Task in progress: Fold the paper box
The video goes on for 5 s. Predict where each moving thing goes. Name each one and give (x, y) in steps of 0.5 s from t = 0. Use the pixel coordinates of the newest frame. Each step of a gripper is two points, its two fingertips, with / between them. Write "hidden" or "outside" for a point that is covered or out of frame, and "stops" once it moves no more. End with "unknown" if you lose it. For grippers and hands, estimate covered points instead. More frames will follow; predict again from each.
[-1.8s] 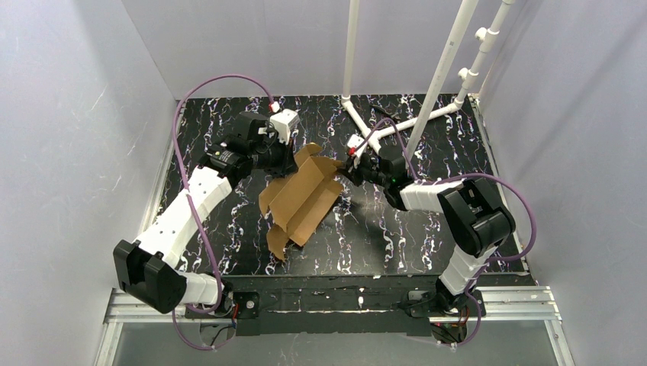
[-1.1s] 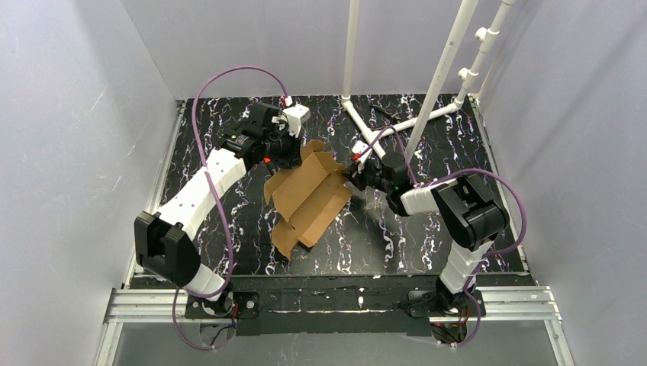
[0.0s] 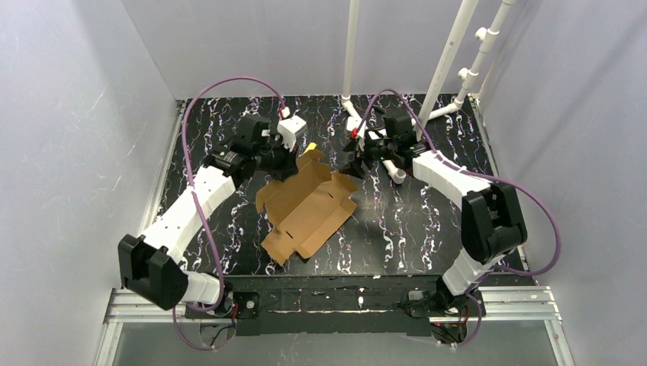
brown cardboard box: (306, 207) (305, 205) (303, 203) (302, 204) (298, 206) (292, 197) (287, 179) (289, 186) (291, 193) (291, 202) (300, 213)
robot's left gripper: (298, 170)/(298, 171) (296, 167)/(296, 168) (293, 163)/(294, 163) (296, 164)/(297, 165) (289, 169)/(290, 170) (288, 161)/(289, 162) (289, 154)/(290, 155) (293, 146)/(294, 147) (296, 159)/(297, 160) (300, 172)/(301, 172) (300, 177)/(301, 178)
robot's right gripper: (339, 170)/(343, 151) (334, 171)/(334, 171) (325, 177)/(325, 177) (316, 179)/(317, 179) (329, 181)/(330, 178) (339, 188)/(344, 172) (336, 167)/(337, 165) (326, 155)/(326, 155) (332, 167)/(332, 167) (331, 175)/(331, 175) (331, 180)/(332, 178)

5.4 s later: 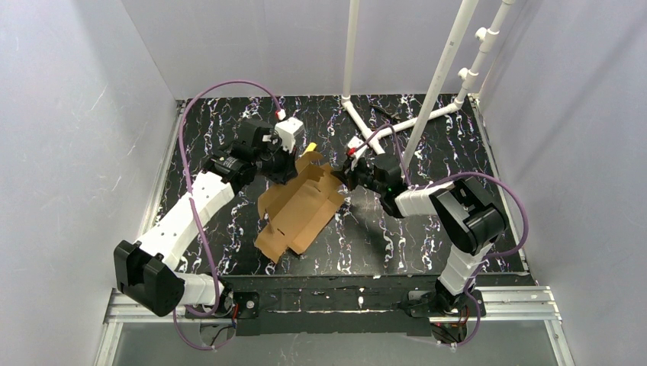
brown cardboard box: (300, 207) (289, 191) (290, 200) (291, 201) (291, 198) (287, 191) (283, 184) (285, 191) (283, 194) (276, 193) (275, 193)
robot's left gripper: (297, 173)/(298, 173) (289, 153)/(290, 154) (293, 163)/(294, 164) (294, 163)/(295, 164) (294, 163)/(295, 164) (294, 162)/(295, 163) (296, 160)/(297, 161) (300, 168)/(301, 169) (300, 174)/(301, 175) stops
robot's right gripper: (332, 170)/(332, 170) (327, 160)/(327, 160) (328, 172)/(330, 170) (318, 168)/(325, 156) (329, 171)/(336, 158) (329, 165)/(329, 165) (323, 150)/(323, 150) (327, 166)/(327, 166) (325, 174)/(325, 174) (323, 179)/(324, 178) (317, 169)/(322, 160)

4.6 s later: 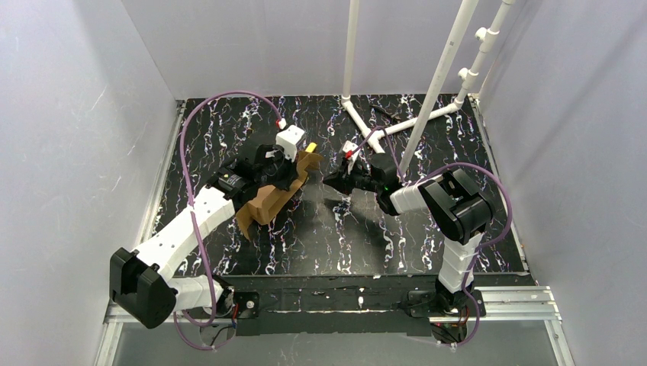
robot's right gripper: (323, 179)/(324, 178) (317, 168)/(322, 160) (315, 165)/(315, 165) (328, 179)/(328, 179) (322, 187)/(322, 187) (319, 189)/(319, 189) (318, 191)/(318, 191) (318, 190)/(318, 190) (318, 191)/(318, 191) stops

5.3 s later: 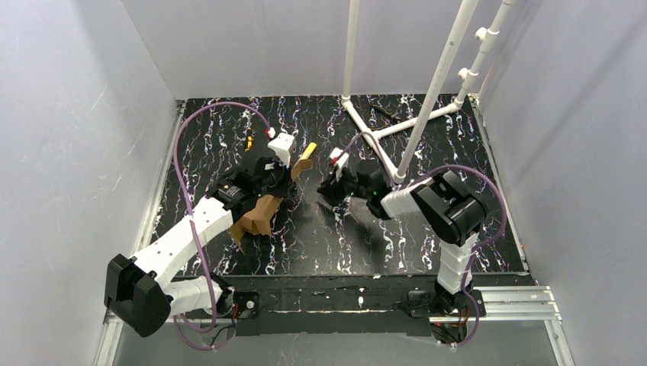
brown cardboard box: (266, 204) (266, 205) (268, 205) (272, 206) (275, 206) (280, 206) (284, 203) (286, 200) (289, 199) (291, 197) (299, 200)
robot's left gripper: (291, 181)/(292, 181) (292, 183)/(293, 184) (294, 186)/(295, 186) (296, 188)/(297, 189) (301, 191)/(302, 191) (307, 189)/(308, 189) (308, 188)/(309, 188) (309, 184)/(309, 185) (310, 180)/(311, 180) (312, 179)/(313, 179) (302, 174)/(310, 174)
robot's right gripper: (317, 189)/(321, 184) (305, 182)/(310, 172) (296, 177)/(299, 164) (299, 189)/(298, 173) (302, 190)/(304, 176) (306, 188)/(310, 177) (307, 184)/(309, 176) (306, 182)/(306, 181) (306, 180)/(309, 174) (310, 177)/(310, 175) (318, 180)/(318, 180)

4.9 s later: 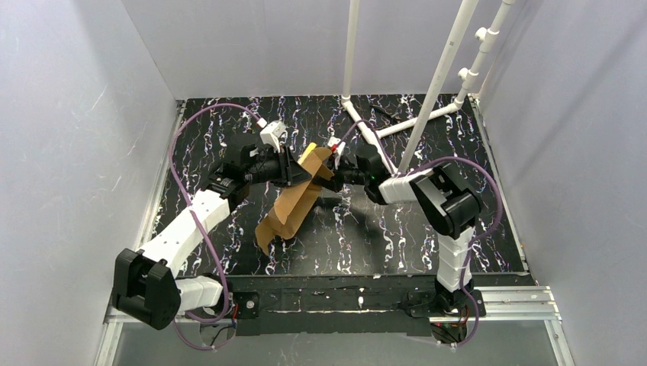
brown cardboard box: (296, 198) (316, 210) (320, 222) (325, 222) (319, 207) (319, 207) (320, 206) (320, 206) (321, 205) (320, 203) (315, 202)
robot's left gripper: (308, 175)/(311, 175) (292, 185)/(309, 187) (285, 206)/(304, 208) (277, 208)/(298, 207) (271, 217)/(290, 209) (275, 220)/(296, 210) (274, 214)/(296, 200) (268, 201)/(286, 190) (281, 195)/(292, 187) (293, 184)/(294, 184) (297, 186)/(298, 187)
robot's right gripper: (314, 180)/(314, 180) (342, 196)/(342, 196) (356, 209)/(359, 202) (359, 215)/(359, 215) (354, 202)/(358, 197) (349, 195)/(354, 189) (350, 192)/(350, 192) (350, 192)/(350, 192) (347, 193)/(347, 193) (348, 194)/(351, 189) (348, 198)/(353, 187)

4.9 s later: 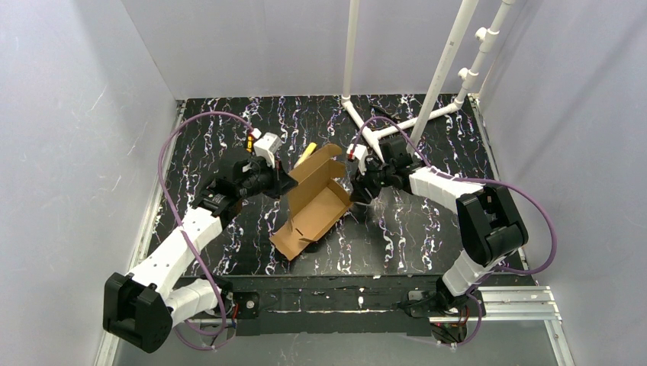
brown cardboard box: (314, 201) (318, 206) (321, 211) (323, 213) (319, 212) (320, 212) stops
robot's left gripper: (296, 181)/(297, 182) (294, 189)/(295, 189) (296, 198)/(297, 198) (310, 202)/(311, 202) (319, 205)/(320, 205) (310, 204)/(310, 204) (305, 202)/(308, 201) (292, 190)/(305, 188) (291, 188)/(293, 187) (315, 188)/(315, 188) (324, 191)/(325, 191)
robot's right gripper: (349, 199)/(355, 188) (349, 201)/(351, 190) (363, 211)/(363, 211) (357, 203)/(357, 203) (351, 199)/(351, 199) (354, 197)/(355, 196) (357, 194)/(358, 193) (360, 197)/(361, 196) (360, 199)/(360, 199) (356, 198)/(356, 198) (353, 202)/(353, 202)

